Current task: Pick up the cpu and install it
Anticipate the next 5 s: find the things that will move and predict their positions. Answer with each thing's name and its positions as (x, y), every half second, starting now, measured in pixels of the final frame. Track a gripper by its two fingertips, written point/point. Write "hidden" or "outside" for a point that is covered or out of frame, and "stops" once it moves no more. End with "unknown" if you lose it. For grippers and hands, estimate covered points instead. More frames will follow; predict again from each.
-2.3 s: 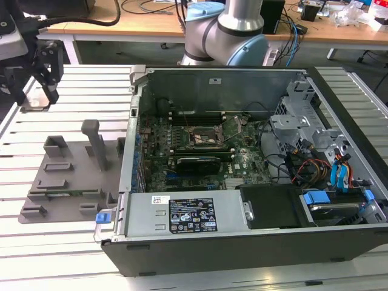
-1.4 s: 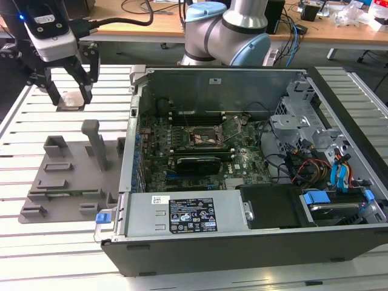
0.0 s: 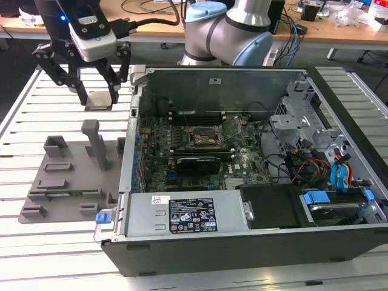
silver square CPU: (99, 101) (108, 101) (117, 101) (125, 101) (133, 101) (142, 101) (150, 101) (160, 101) (170, 101) (181, 101) (188, 101)
gripper: (113, 101)/(87, 103) (123, 101)/(98, 103) (130, 101)/(104, 103) (139, 101)/(114, 103) (146, 101)/(121, 103) (154, 101)/(128, 102) (163, 101)/(138, 102) (171, 101)/(145, 102) (181, 101)/(156, 102) (191, 101)/(167, 102) (201, 101)/(177, 102)

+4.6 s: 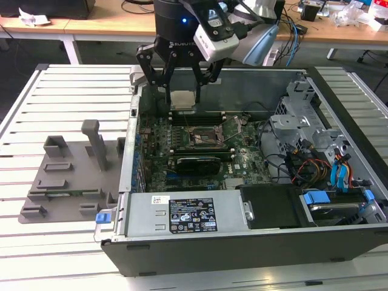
silver square CPU: (182, 101) (190, 101) (197, 101) (205, 101) (212, 101) (218, 101) (225, 101) (227, 101) (227, 102) (227, 103) (226, 106)
gripper: (194, 101)/(169, 102) (202, 101)/(178, 102) (207, 101)/(183, 102) (215, 100)/(191, 102) (225, 100)/(201, 102) (231, 100)/(207, 102) (237, 100)/(213, 101) (238, 100)/(214, 101) (238, 101)/(214, 103) (237, 103)/(214, 105) (237, 106)/(213, 107)

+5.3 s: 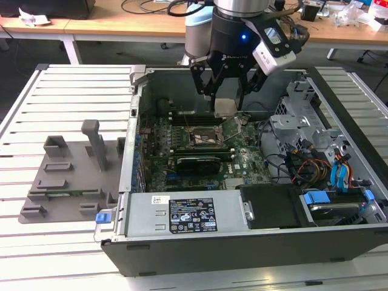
silver square CPU: (226, 108) (225, 109) (225, 111) (224, 113) (224, 115) (224, 117) (223, 119) (223, 120) (223, 122) stops
gripper: (236, 107)/(213, 109) (236, 109)/(213, 110) (235, 111)/(213, 112) (235, 113)/(212, 114) (234, 115)/(212, 116) (234, 117)/(212, 118) (233, 119)/(211, 120) (233, 121)/(211, 122) (233, 122)/(211, 124) stops

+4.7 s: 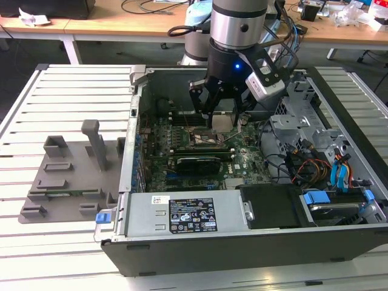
silver square CPU: (222, 124) (222, 125) (221, 126) (220, 126) (220, 126) (219, 127) (219, 129) stops
gripper: (232, 124)/(211, 125) (232, 125)/(210, 127) (231, 128)/(210, 129) (230, 126)/(209, 127) (229, 125)/(208, 127) (228, 127)/(208, 128) (228, 129)/(208, 130) (228, 131)/(208, 132) (227, 132)/(207, 133) stops

